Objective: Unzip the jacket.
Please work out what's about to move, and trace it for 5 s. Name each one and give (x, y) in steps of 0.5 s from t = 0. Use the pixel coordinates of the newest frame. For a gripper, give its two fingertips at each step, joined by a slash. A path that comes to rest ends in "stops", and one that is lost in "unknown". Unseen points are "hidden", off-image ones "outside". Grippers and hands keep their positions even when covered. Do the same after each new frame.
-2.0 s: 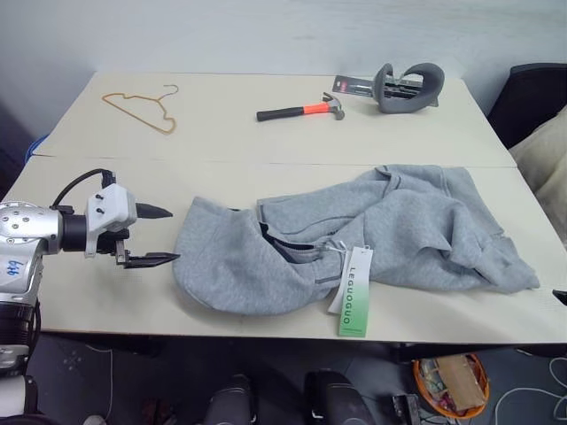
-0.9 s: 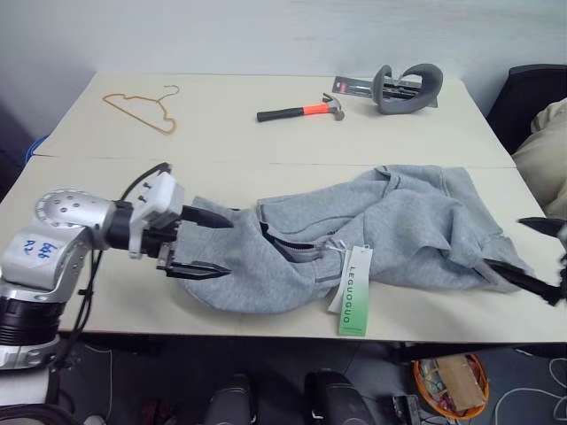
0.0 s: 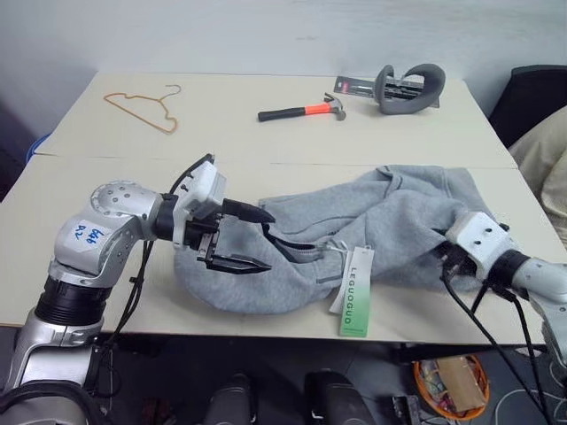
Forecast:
gray hooded zip jacket: (356, 239) (377, 269) (377, 277) (365, 273) (363, 273) (363, 273) (353, 271) (335, 274) (335, 276) (338, 281) (338, 281)
green and white hang tags: (355, 290) (347, 358) (330, 352) (325, 350) (326, 349) (324, 352) (308, 354) (242, 356) (249, 358) stops
left gripper: (276, 220)/(272, 267) (282, 243)/(271, 290) (280, 243)/(268, 286) (282, 240)/(272, 285) (273, 255)/(259, 298) (270, 259)/(257, 301) (232, 286)/(237, 291) (191, 285)/(195, 289) (198, 253)/(189, 291) (220, 256)/(206, 294) (229, 285)/(210, 324)
right gripper: (431, 229)/(428, 249) (485, 367)/(466, 381) (463, 404)/(460, 404) (472, 299)/(468, 331) (521, 256)/(511, 280) (493, 255)/(473, 288) (505, 286)/(483, 299) (449, 342)/(446, 356) (448, 301)/(442, 345) (402, 297)/(400, 340) (360, 307)/(358, 348)

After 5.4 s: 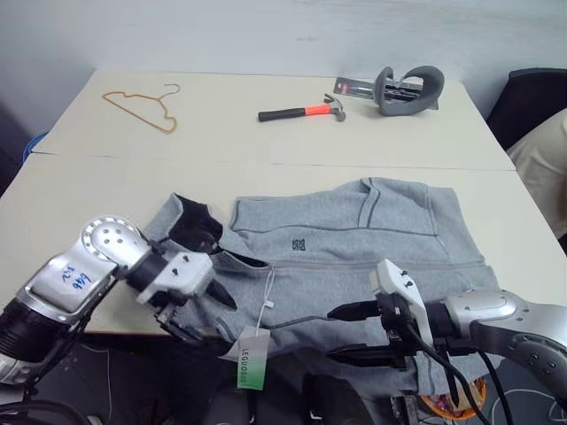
green and white hang tags: (252, 357) (256, 357) (282, 356) (293, 355) (291, 354) (290, 355) (288, 355) (292, 347) (317, 324) (336, 302) (337, 301)
left gripper: (237, 308)/(214, 349) (255, 331)/(234, 368) (271, 338)/(260, 357) (266, 314)/(258, 332) (254, 290)/(241, 318) (253, 306)/(238, 338) (253, 310)/(237, 342) (272, 264)/(262, 294) (274, 247)/(269, 272) (276, 241)/(270, 266) (274, 228)/(267, 256)
right gripper: (327, 315)/(325, 353) (337, 314)/(336, 356) (341, 313)/(340, 357) (341, 303)/(335, 348) (301, 340)/(298, 378) (314, 346)/(307, 375) (288, 326)/(279, 352) (294, 322)/(290, 331) (320, 291)/(319, 294) (339, 267)/(339, 269) (337, 267)/(336, 270)

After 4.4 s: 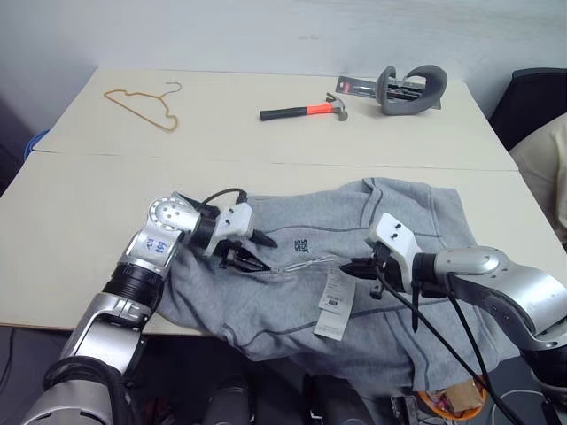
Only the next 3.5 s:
green and white hang tags: (336, 303) (337, 301) (336, 300) (371, 282) (435, 265) (522, 237) (558, 228) (526, 221)
left gripper: (277, 246)/(271, 269) (271, 222)/(265, 251) (283, 249)/(275, 274) (284, 250)/(277, 273) (281, 250)/(277, 272) (279, 250)/(275, 272) (276, 250)/(274, 271) (272, 245)/(273, 265)
right gripper: (340, 267)/(339, 269) (337, 267)/(336, 270) (337, 267)/(337, 269) (387, 255)/(387, 259) (452, 247)/(452, 251) outside outside (532, 205)/(532, 209)

